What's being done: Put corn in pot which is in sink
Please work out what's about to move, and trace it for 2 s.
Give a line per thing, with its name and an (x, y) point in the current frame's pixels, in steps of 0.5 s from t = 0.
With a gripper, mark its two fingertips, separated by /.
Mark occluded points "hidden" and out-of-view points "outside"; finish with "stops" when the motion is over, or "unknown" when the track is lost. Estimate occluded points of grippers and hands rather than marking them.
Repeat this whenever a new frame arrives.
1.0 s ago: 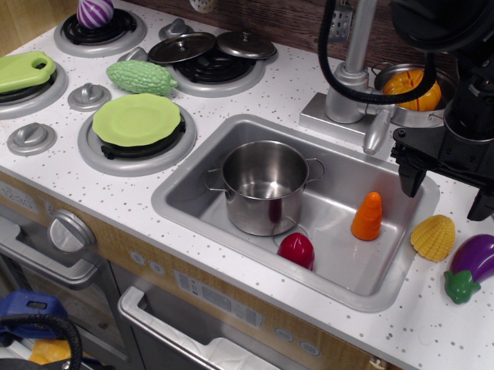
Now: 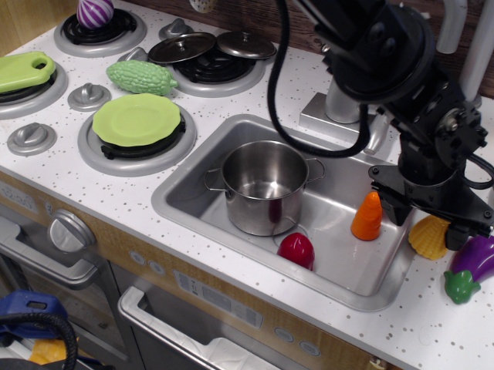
yellow toy corn: (431, 237) (416, 220) (401, 200) (331, 169) (272, 155)
black robot gripper: (398, 224)/(454, 249) (396, 213)/(435, 232) (382, 191)/(418, 210) (317, 162)/(342, 180) (262, 148)/(277, 166)

